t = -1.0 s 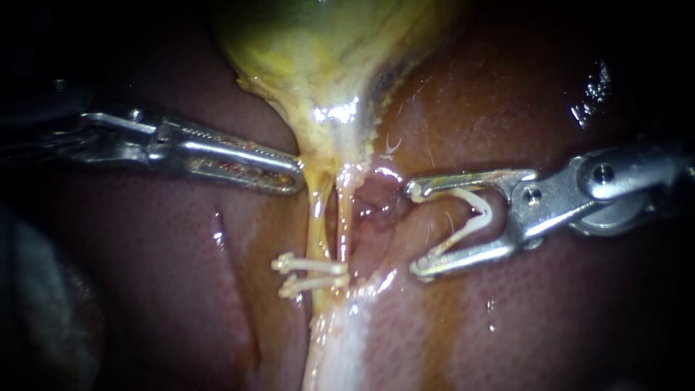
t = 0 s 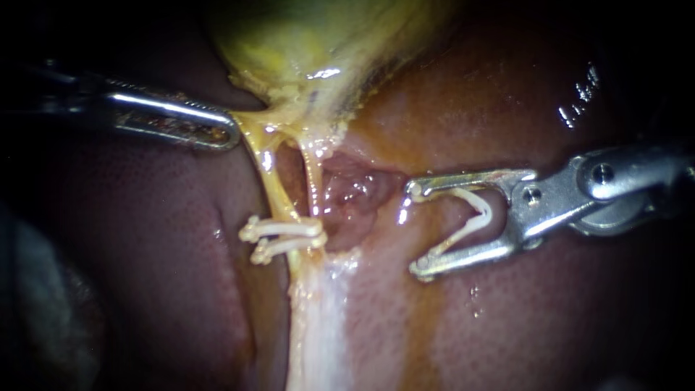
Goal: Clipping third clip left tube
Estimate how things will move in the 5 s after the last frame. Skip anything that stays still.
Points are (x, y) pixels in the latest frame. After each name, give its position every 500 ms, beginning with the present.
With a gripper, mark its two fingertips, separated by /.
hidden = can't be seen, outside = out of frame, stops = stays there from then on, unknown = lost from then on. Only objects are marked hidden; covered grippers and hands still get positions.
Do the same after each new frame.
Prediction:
white surgical clip: (454, 225) (409, 222) (361, 210) (330, 200) (317, 210) (292, 220) (276, 204) (267, 183) (264, 167) (268, 159) (271, 152)
white locking clip: (281, 228) (285, 234) (287, 236) (288, 236) (288, 237) (289, 237) (289, 236) (288, 229) (285, 216) stops
white locking clip: (288, 247) (292, 251) (294, 253) (294, 255) (295, 255) (295, 255) (295, 254) (295, 247) (292, 235) stops
left gripper: (236, 125)/(235, 139) (243, 130)/(242, 145) (246, 133)/(245, 148) (248, 134)/(247, 149) (248, 135)/(247, 150) (250, 136)/(249, 151) (251, 136)/(250, 151) (254, 137)/(253, 152) stops
right gripper: (407, 188)/(412, 270) (366, 186)/(360, 264) (322, 176)/(303, 249) (299, 170)/(265, 238) (285, 181)/(259, 245) (253, 190)/(245, 255) (236, 177)/(225, 237) (227, 156)/(213, 213) (224, 144)/(208, 192) (221, 146)/(211, 174) (219, 146)/(215, 161)

